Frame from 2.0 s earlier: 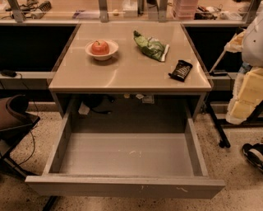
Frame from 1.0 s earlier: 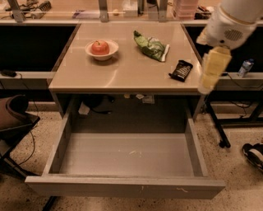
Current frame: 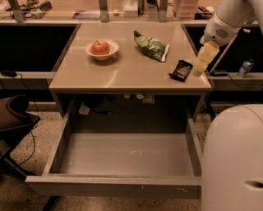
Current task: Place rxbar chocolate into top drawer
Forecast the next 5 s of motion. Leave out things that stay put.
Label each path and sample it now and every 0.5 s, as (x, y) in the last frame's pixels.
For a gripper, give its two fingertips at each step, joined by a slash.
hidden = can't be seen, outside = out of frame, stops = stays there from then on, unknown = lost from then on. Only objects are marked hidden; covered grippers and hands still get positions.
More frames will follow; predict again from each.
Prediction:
robot gripper: (196, 75)/(201, 42) (198, 76)/(205, 45) (195, 75)/(203, 45) (187, 78)/(195, 52) (183, 82)/(191, 59) (183, 82)/(191, 59) (182, 82)/(191, 59) (182, 79)/(190, 53) (182, 81)/(189, 53) (182, 82)/(188, 55) (180, 81)/(185, 59)

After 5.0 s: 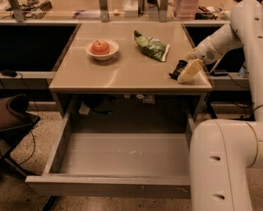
black rxbar chocolate bar: (181, 71) (180, 70) (180, 65) (185, 55) (200, 41) (215, 27) (218, 32) (212, 32) (211, 42) (226, 54) (233, 50)
robot gripper: (180, 81)/(185, 59) (179, 79)/(184, 62) (180, 68)/(183, 59) (186, 52)/(188, 49) (203, 34)/(204, 31) (219, 17)/(220, 14) (223, 20)/(224, 16) (217, 21)/(218, 17) (216, 30)/(217, 26) (232, 41)/(233, 36) (243, 37)/(244, 31)

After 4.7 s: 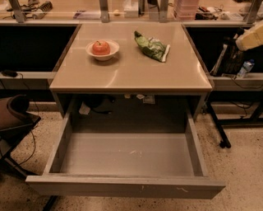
black rxbar chocolate bar: (231, 58) (234, 46) (236, 33) (233, 28) (219, 35) (205, 43) (196, 52) (183, 69) (161, 100) (156, 120) (164, 134)
robot gripper: (238, 45)/(239, 40) (246, 32)/(247, 27) (254, 20)/(255, 14) (254, 15)/(255, 8) (237, 24)/(238, 17) (221, 34)/(222, 26) (209, 44)/(210, 36) (193, 61)/(195, 55) (165, 94)/(167, 89) (157, 118)/(159, 114) (164, 132)/(166, 129)

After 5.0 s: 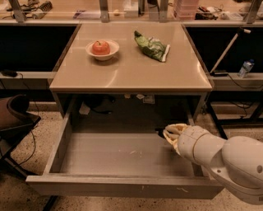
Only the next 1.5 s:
black rxbar chocolate bar: (164, 134) (168, 137) (169, 138) (167, 154)
robot gripper: (164, 132)/(166, 129) (168, 136)/(170, 132) (169, 137)/(171, 133) (165, 143)/(177, 126)

